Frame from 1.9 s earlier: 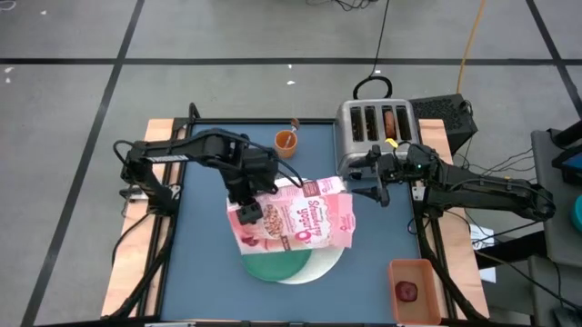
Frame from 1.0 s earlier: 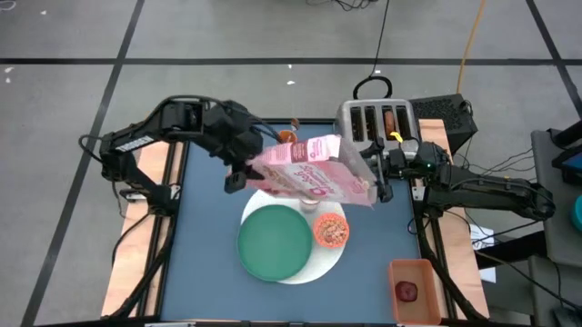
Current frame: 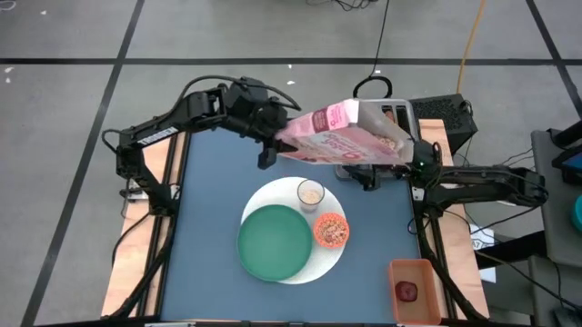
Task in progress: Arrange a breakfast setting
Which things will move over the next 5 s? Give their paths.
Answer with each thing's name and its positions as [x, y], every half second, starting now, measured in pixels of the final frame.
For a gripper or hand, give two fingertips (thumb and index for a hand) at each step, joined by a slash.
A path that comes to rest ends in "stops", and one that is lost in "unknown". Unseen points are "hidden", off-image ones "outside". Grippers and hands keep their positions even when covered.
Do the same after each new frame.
pink strawberry yogurt granola bag: [345, 135] [343, 128] [297, 109] [251, 110] [234, 126] [225, 128] [217, 126] stops
robot's left gripper: [297, 135]/[296, 148] [295, 128]/[295, 141] [252, 110]/[255, 124] [214, 125]/[222, 136] [221, 143]/[228, 151] [217, 144]/[224, 152] [209, 142]/[217, 149] stops
robot's right gripper: [344, 165]/[344, 137] [335, 163]/[336, 134] [333, 165]/[333, 137] [331, 166]/[331, 139] [331, 167]/[331, 139] [331, 167]/[331, 139] [329, 168]/[329, 142] [328, 170]/[328, 144] [328, 170]/[328, 144] [324, 146]/[330, 119] [275, 108]/[282, 80]

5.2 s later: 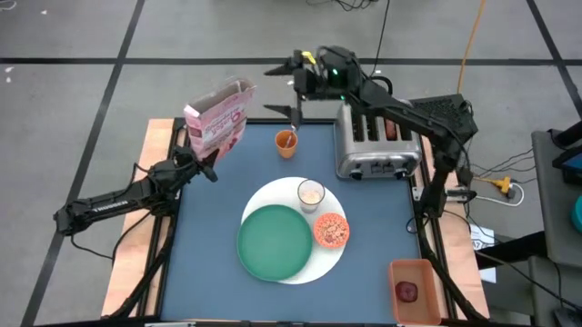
pink strawberry yogurt granola bag: [218, 124] [218, 124] [226, 125] [229, 126] [228, 125] [228, 125] [228, 126] [228, 127] [229, 128] [232, 131] [234, 130]
human hand: outside [266, 323]/[266, 309] [266, 325]/[263, 309] [264, 325]/[260, 314] outside outside outside outside outside outside [265, 321]/[304, 316]
robot's right gripper: [264, 105]/[265, 74] [247, 98]/[246, 70] [248, 112]/[245, 87] [249, 126]/[244, 101] [246, 134]/[239, 108] [246, 131]/[241, 105] [245, 124]/[242, 111] [243, 117]/[243, 117] [243, 117]/[243, 117] [244, 115]/[244, 115] [245, 106]/[245, 106]

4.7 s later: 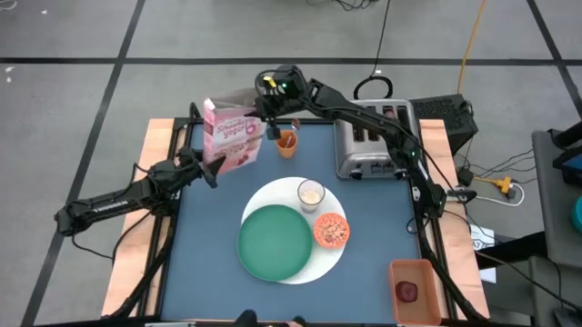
pink strawberry yogurt granola bag: [233, 133] [235, 129] [240, 125] [241, 105] [236, 100] [231, 113] [233, 122] [232, 123] [232, 123] [228, 125] [218, 130]
human hand: outside [265, 321]/[304, 316] [268, 313]/[307, 311] [269, 309]/[307, 307] [264, 312]/[302, 309] [257, 315]/[296, 312] [254, 314]/[294, 312] [254, 313]/[294, 311] [253, 310]/[293, 311] stops
robot's right gripper: [244, 113]/[244, 113] [247, 104]/[247, 104] [252, 97]/[252, 97] [252, 91]/[252, 91] [246, 96]/[246, 96] [243, 102]/[243, 102] [242, 106]/[242, 106] [242, 108]/[242, 108] [241, 107]/[241, 107] [240, 110]/[240, 103] [240, 110]/[240, 102]

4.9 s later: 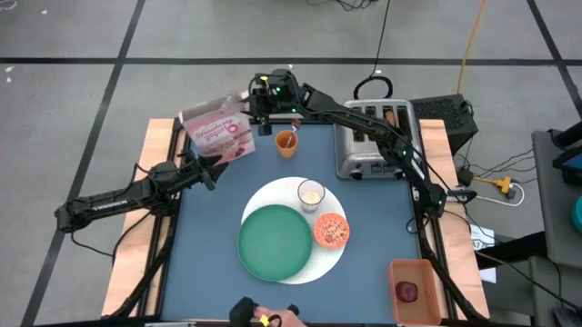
robot's right gripper: [240, 110]/[240, 101] [248, 98]/[249, 89] [278, 91]/[279, 81] [322, 99]/[325, 89] [344, 121]/[346, 112] [347, 134]/[349, 126] [358, 161]/[361, 154] [360, 165]/[363, 159] [360, 164]/[362, 158] [359, 164]/[362, 158] [357, 155]/[360, 149]

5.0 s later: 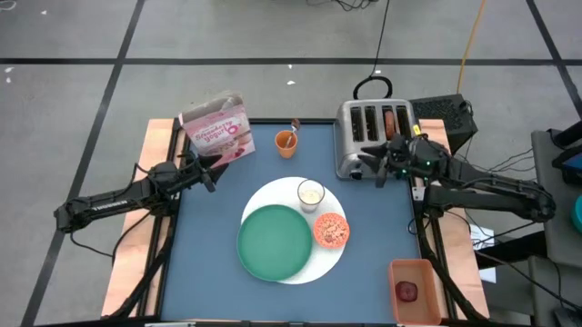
brown bagel half: [389, 125] [389, 125] [389, 125] [389, 125] [389, 125] [389, 125] [389, 125] [389, 125] [389, 125] [389, 122] [390, 113]
robot's right gripper: [357, 155]/[360, 149] [373, 125]/[379, 121] [392, 108]/[400, 106] [386, 108]/[394, 106] [380, 113]/[388, 112] [383, 112]/[391, 111] [386, 113]/[393, 113] [386, 115]/[394, 114] [383, 120]/[390, 119] [385, 118]/[389, 118] [386, 108]/[390, 107]

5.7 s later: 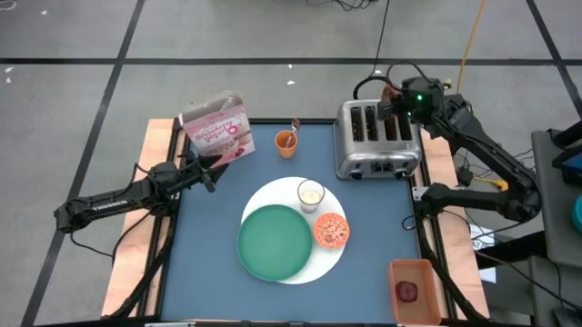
brown bagel half: [390, 100] [370, 108] [350, 116] [331, 129] [315, 162] [303, 196] [296, 225] [293, 240] [286, 240] [277, 233] [276, 232]
robot's right gripper: [390, 94]/[393, 93] [374, 94]/[377, 92] [353, 106]/[356, 104] [333, 127]/[335, 123] [319, 162]/[319, 157] [304, 200]/[304, 195] [296, 229]/[295, 224] [294, 245]/[292, 241] [283, 250]/[281, 247] [276, 239]/[275, 235] [276, 238]/[275, 234]

